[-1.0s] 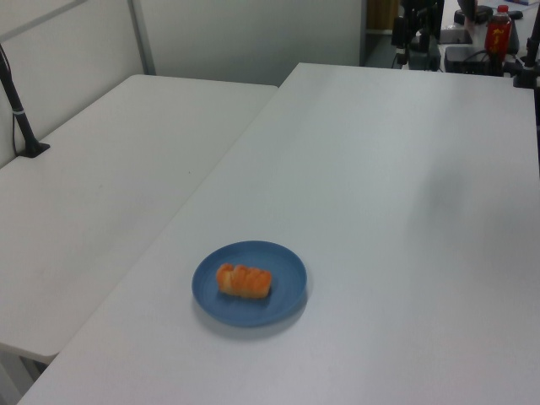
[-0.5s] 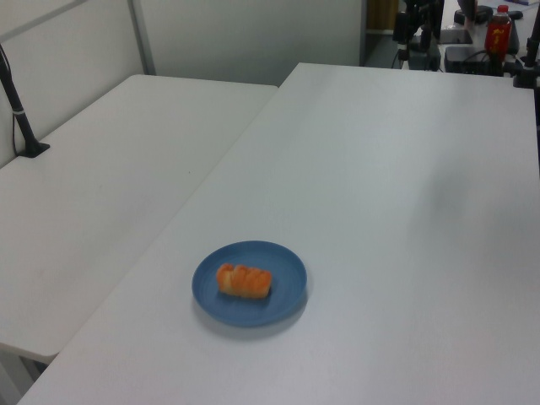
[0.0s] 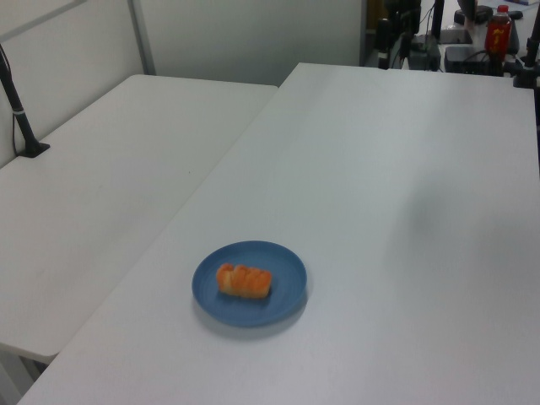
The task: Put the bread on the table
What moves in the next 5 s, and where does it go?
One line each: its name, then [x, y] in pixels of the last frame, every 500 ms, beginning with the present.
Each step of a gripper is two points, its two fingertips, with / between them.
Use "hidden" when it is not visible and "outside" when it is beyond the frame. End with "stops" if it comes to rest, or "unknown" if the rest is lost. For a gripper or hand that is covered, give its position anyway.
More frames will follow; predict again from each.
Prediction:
golden bread roll: [244, 281] [244, 281] [244, 281] [244, 281] [244, 281] [242, 281] [237, 265] [239, 208] [294, 135] [364, 117] [402, 135]
gripper: [400, 59]/[381, 71] [326, 114]/[303, 124] [276, 200]/[251, 215] [264, 244]/[244, 267] [257, 260]/[238, 286] [251, 279]/[242, 295] [241, 273]/[238, 279] [241, 217]/[237, 221] [296, 142]/[293, 144] [372, 125]/[369, 128] [411, 138]/[409, 142]

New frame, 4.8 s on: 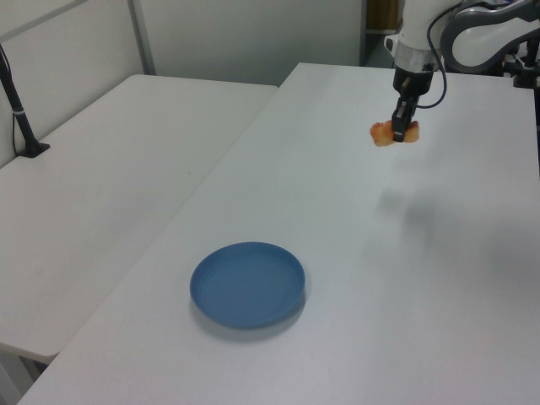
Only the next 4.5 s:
golden bread roll: [395, 132] [413, 143] [416, 157] [417, 161] [421, 170] [427, 176] [431, 178] stops
gripper: [401, 138]/[399, 141] [420, 146]/[418, 149] [422, 161]/[420, 165] [423, 166]/[422, 170] [426, 182]/[425, 187] [429, 171]/[424, 192] [435, 172]/[430, 193] [437, 171]/[427, 192] [419, 117]/[406, 136] [422, 59]/[407, 74]

